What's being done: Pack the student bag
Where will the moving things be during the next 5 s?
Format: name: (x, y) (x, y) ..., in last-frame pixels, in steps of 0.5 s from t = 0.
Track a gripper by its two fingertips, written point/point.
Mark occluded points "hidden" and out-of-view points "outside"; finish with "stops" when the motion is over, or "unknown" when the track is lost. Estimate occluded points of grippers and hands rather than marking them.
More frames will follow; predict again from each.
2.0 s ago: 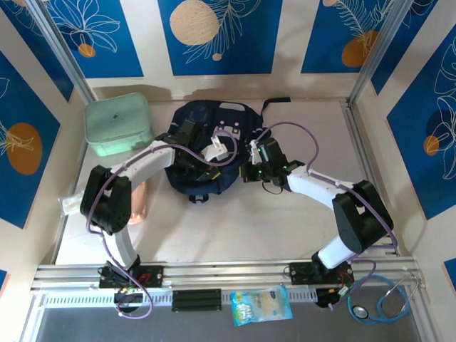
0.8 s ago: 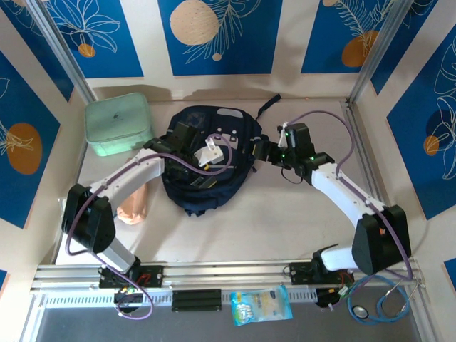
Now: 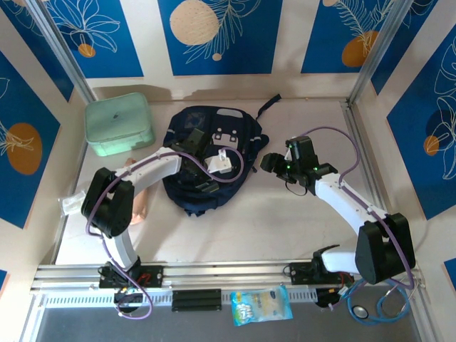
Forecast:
navy blue backpack: (212, 155) (212, 156) (212, 161) (211, 164) (210, 166) (211, 167) (212, 167) (218, 164) (222, 162) (223, 160) (225, 158)
robot's left gripper: (212, 174)/(216, 186) (214, 177)/(214, 180) (215, 174)/(215, 174) (215, 179)/(215, 179) (215, 180)/(215, 180) (215, 181)/(215, 181) (216, 178)/(216, 178) (225, 169)/(225, 169) (236, 166)/(236, 166) (241, 164)/(241, 164) (243, 155)/(243, 155)
robot's right gripper: (265, 164)/(279, 170) (262, 163)/(276, 170) (250, 148)/(262, 154) (241, 137)/(249, 142) (239, 151)/(244, 153) (242, 155)/(242, 155) (245, 152)/(245, 153) (245, 159)/(245, 159) (244, 166)/(244, 166) (237, 171)/(237, 171) (243, 169)/(251, 168)

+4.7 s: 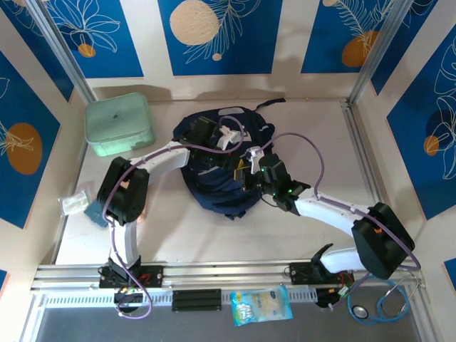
navy blue backpack: (224, 159) (225, 157) (223, 155) (218, 154) (213, 152) (212, 151) (211, 151) (210, 150) (209, 150) (211, 151) (217, 154)
robot's left gripper: (241, 163)/(241, 163) (241, 155)/(241, 155) (239, 157)/(239, 157) (232, 150)/(238, 155) (203, 169)/(214, 171) (206, 181)/(217, 181) (211, 177)/(220, 177) (211, 175)/(216, 174) (215, 172)/(220, 172) (214, 171)/(214, 171) (200, 178)/(200, 178)
robot's right gripper: (236, 172)/(238, 171) (255, 163)/(264, 165) (254, 154)/(262, 161) (245, 160)/(247, 161) (231, 155)/(231, 156) (225, 153)/(225, 154) (224, 153)/(224, 154) (223, 153)/(224, 154) (223, 153)/(224, 154) (223, 154)/(224, 155) (236, 155)/(236, 156)

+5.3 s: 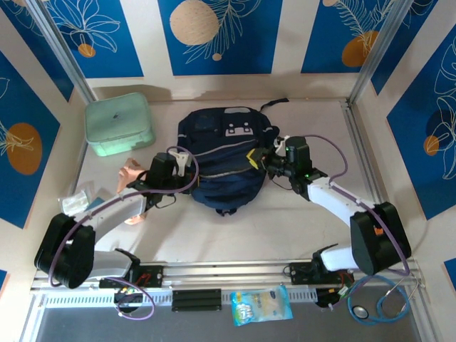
navy blue backpack: (226, 157) (234, 158) (241, 159) (242, 158) (243, 158) (246, 160) (240, 156) (232, 150) stops
peach fabric pouch: (133, 192) (133, 192) (133, 192) (133, 192) (133, 192) (133, 192) (133, 192) (133, 192) (138, 190) (158, 182) (198, 163)
robot's left gripper: (196, 179)/(196, 179) (199, 174)/(199, 174) (213, 178)/(213, 178) (219, 179)/(219, 179) (210, 175)/(210, 175) (204, 159)/(204, 159) (181, 153)/(192, 153) (144, 170)/(165, 168) (140, 185)/(147, 183) (159, 167)/(160, 167) (200, 148)/(200, 148)
robot's right gripper: (250, 155)/(250, 155) (261, 156)/(262, 157) (249, 159)/(254, 169) (243, 155)/(247, 164) (248, 160)/(249, 161) (251, 160)/(252, 162) (241, 162)/(241, 163) (233, 157)/(238, 164) (238, 161)/(243, 169) (249, 163)/(259, 174) (235, 157)/(248, 162)

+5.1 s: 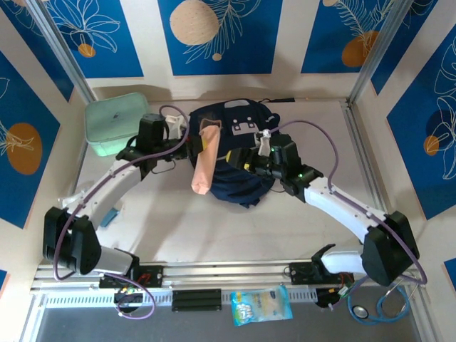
navy blue backpack: (232, 150) (232, 150) (232, 150) (232, 150) (232, 150) (232, 150) (232, 150) (234, 153) (237, 156) stops
peach fabric pouch: (206, 159) (217, 155) (230, 152) (268, 150) (291, 150) (295, 152) (299, 149) (293, 156) (275, 157) (249, 151) (241, 149)
robot's left gripper: (206, 146)/(206, 146) (219, 142)/(220, 142) (212, 140)/(221, 137) (208, 141)/(228, 150) (228, 153)/(240, 170) (232, 161)/(237, 170) (237, 161)/(237, 162) (236, 149)/(237, 149) (239, 140)/(239, 140) (242, 129)/(242, 129) (243, 128)/(243, 128)
robot's right gripper: (229, 157)/(241, 161) (218, 155)/(225, 157) (224, 155)/(224, 155) (275, 145)/(276, 145) (297, 156)/(297, 157) (298, 154)/(298, 155) (301, 150)/(301, 151) (307, 160)/(308, 161) (274, 159)/(274, 160) (248, 151)/(249, 152) (238, 144)/(238, 145)

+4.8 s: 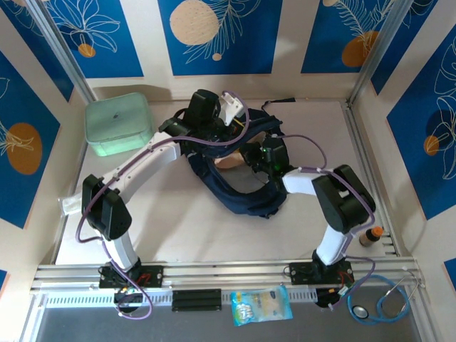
peach fabric pouch: (241, 150) (240, 148) (240, 147) hidden hidden (242, 138) hidden hidden hidden hidden hidden
robot's left gripper: (243, 128)/(243, 128) (242, 129)/(242, 129) (242, 130)/(242, 130) (242, 130)/(242, 130) (242, 131)/(242, 131) (246, 145)/(246, 145) (221, 145)/(239, 157) (185, 144)/(202, 142) (187, 154)/(197, 145) (195, 146)/(201, 138) (197, 145)/(201, 141)
robot's right gripper: (241, 148)/(241, 148) (234, 140)/(237, 145) (245, 147)/(248, 153) (238, 147)/(241, 151) (247, 149)/(249, 153) (283, 158)/(287, 166) (286, 150)/(294, 158) (242, 131)/(252, 137) (246, 151)/(255, 158) stops

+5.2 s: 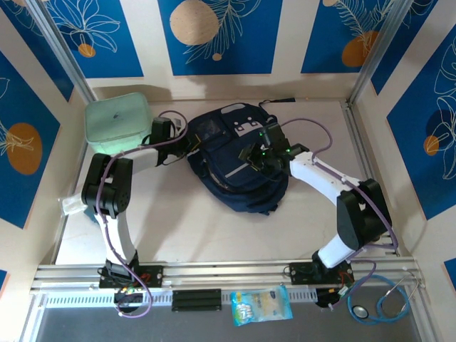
navy blue backpack: (239, 154) (241, 154) (242, 151) (243, 148) (243, 148) (244, 148) (244, 148) (244, 148) (243, 147) (238, 146) (232, 145)
robot's left gripper: (200, 142)/(200, 142) (199, 147)/(199, 147) (207, 158)/(207, 158) (211, 157)/(211, 157) (212, 156)/(212, 156) (213, 156)/(213, 156) (213, 156)/(213, 156) (213, 156)/(213, 156) (211, 156)/(211, 156) (202, 155)/(202, 155) (187, 156)/(194, 148)
robot's right gripper: (244, 158)/(253, 164) (255, 157)/(264, 163) (253, 139)/(263, 144) (235, 168)/(243, 169) (226, 171)/(233, 172) (233, 170)/(235, 170) (238, 171)/(242, 172) (237, 171)/(242, 172) (244, 173)/(245, 173) (265, 179)/(265, 179) (232, 168)/(232, 168)

